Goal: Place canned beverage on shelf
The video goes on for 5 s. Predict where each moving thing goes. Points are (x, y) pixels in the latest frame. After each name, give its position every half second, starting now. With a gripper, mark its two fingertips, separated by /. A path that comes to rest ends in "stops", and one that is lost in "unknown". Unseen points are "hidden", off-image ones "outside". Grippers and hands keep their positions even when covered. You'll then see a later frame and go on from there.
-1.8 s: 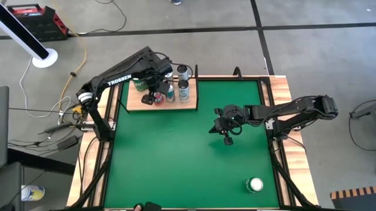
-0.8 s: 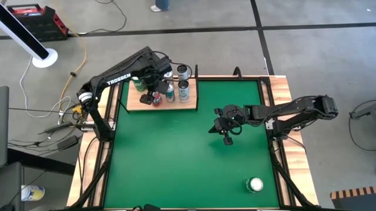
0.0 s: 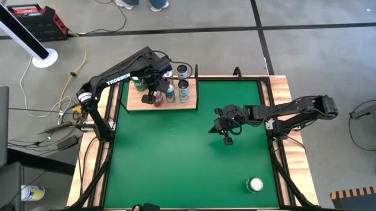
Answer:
robot's left gripper: (159, 88)/(154, 100) (157, 82)/(158, 95) (152, 88)/(162, 96) (151, 85)/(161, 93) (151, 87)/(161, 94) (152, 89)/(161, 96) (155, 89)/(160, 97) (157, 86)/(158, 97) stops

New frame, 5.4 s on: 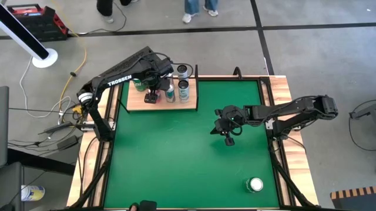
robot's left gripper: (157, 85)/(155, 96) (156, 85)/(153, 97) (155, 83)/(152, 95) (156, 81)/(156, 95) (153, 98)/(152, 112) (166, 119)/(163, 136) (172, 141)/(165, 156) (178, 145)/(170, 159) stops
robot's right gripper: (210, 134)/(210, 133) (210, 134)/(210, 133) (210, 134)/(210, 133) (210, 134)/(210, 133) (214, 140)/(214, 139) (239, 173)/(240, 173) (260, 187)/(261, 187) (254, 181)/(261, 180) (251, 184)/(267, 180) (250, 193)/(266, 186) (246, 188)/(260, 180)

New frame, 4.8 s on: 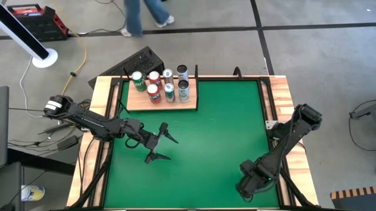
green soda can: hidden hidden hidden (236, 171) (219, 140) (208, 123) (204, 122) stops
robot's left gripper: (178, 144)/(171, 159) (178, 144)/(171, 159) (178, 144)/(171, 159) (178, 144)/(171, 159) (175, 140)/(170, 155) (174, 136)/(170, 151) (176, 127)/(174, 142) (194, 119)/(192, 133) (208, 110)/(201, 123) (212, 110)/(205, 122) (198, 110)/(194, 123)
robot's right gripper: (248, 192)/(263, 184) (238, 182)/(251, 174) (239, 184)/(251, 177) (235, 178)/(245, 171) (213, 144)/(221, 135) (204, 124)/(212, 117) (203, 124)/(210, 115) (221, 121)/(228, 108) (227, 124)/(234, 113) (227, 124)/(233, 114) (220, 116)/(228, 105)

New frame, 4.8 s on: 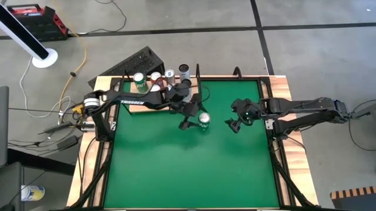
green soda can: (204, 122) (204, 122) (204, 122) (204, 122) (204, 122) (204, 122) (204, 122) (204, 122) (204, 122) (200, 125) (190, 137)
robot's left gripper: (208, 112)/(202, 125) (170, 113)/(168, 127) (153, 124)/(154, 132) (145, 122)/(145, 122) (141, 117)/(141, 117) (138, 109)/(138, 109) (139, 110)/(139, 110) (159, 129)/(159, 129) (182, 132)/(182, 133) (184, 125)/(182, 133) (183, 123)/(181, 134)
robot's right gripper: (225, 122)/(232, 112) (217, 105)/(224, 97) (212, 99)/(216, 95) (212, 98)/(215, 95) (212, 98)/(214, 96) (213, 99)/(215, 97) (212, 103)/(214, 100) (211, 115)/(213, 113) (213, 116)/(215, 114) (204, 123)/(206, 120) (189, 132)/(189, 129)

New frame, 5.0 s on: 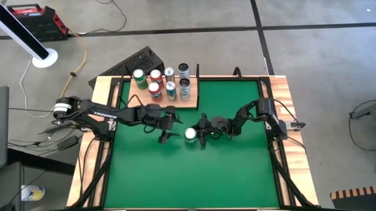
green soda can: (190, 137) (187, 139) (186, 140) (185, 141) (185, 141) (186, 140) (185, 140) (185, 140) (184, 141) (184, 140) (181, 138)
robot's left gripper: (183, 123)/(181, 134) (188, 132)/(185, 142) (192, 132)/(188, 145) (191, 134)/(185, 147) (190, 134)/(184, 146) (190, 135)/(184, 148) (190, 134)/(184, 147) (190, 132)/(184, 145) stops

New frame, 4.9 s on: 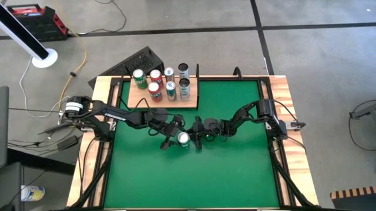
green soda can: (183, 140) (172, 132) (161, 123) (153, 117) (148, 112) (144, 107) (142, 101) (141, 97) stops
robot's left gripper: (189, 134)/(184, 145) (173, 116)/(171, 128) (163, 111)/(163, 124) (154, 110)/(154, 122) (149, 103)/(151, 115) (146, 100)/(149, 112) (139, 89)/(146, 99) (137, 87)/(145, 96) stops
robot's right gripper: (184, 137)/(184, 133) (184, 137)/(184, 133) (181, 138)/(181, 134) (177, 145)/(177, 142) (173, 143)/(173, 139) stops

